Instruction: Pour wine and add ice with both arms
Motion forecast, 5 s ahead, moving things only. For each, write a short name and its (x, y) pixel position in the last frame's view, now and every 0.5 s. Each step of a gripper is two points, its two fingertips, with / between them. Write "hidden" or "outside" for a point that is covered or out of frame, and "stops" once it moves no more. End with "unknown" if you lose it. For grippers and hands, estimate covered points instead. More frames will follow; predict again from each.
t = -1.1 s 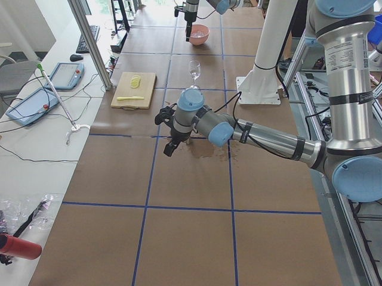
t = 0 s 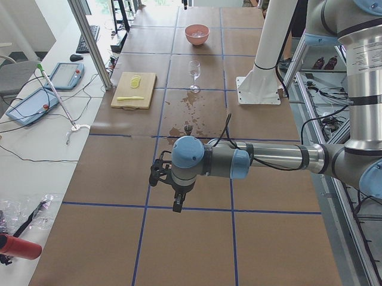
robot's left gripper: (178, 206)/(184, 184) (179, 208)/(184, 186) (178, 208)/(183, 186) (177, 208)/(182, 186) (177, 208)/(183, 186) (178, 209)/(183, 187) (179, 210)/(182, 187) (180, 213)/(183, 190) (180, 213)/(182, 191) stops

